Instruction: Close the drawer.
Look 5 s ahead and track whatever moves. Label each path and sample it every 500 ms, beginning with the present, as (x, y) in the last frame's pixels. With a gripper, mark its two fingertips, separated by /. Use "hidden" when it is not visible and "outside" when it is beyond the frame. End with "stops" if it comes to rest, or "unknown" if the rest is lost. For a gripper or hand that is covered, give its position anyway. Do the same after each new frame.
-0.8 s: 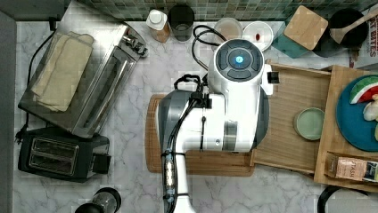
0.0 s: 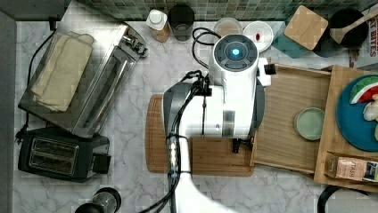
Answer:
wooden drawer with black handle: (293, 118) (293, 118) (293, 118) (293, 118) (293, 118) (293, 118) (293, 118) (304, 120) (321, 122) (343, 125) (358, 127)
small green bowl: (310, 124) (310, 124) (310, 124) (310, 124) (310, 124) (310, 124) (310, 124) (319, 125) hidden hidden hidden
gripper: (228, 95)/(224, 92) (227, 96)/(223, 93) (227, 80)/(223, 78) (228, 83)/(223, 81) (228, 92)/(223, 91) (233, 92)/(228, 91) (238, 89)/(233, 88) (252, 92)/(247, 92) (267, 96)/(262, 96) (292, 99)/(287, 99) (306, 101)/(301, 101)

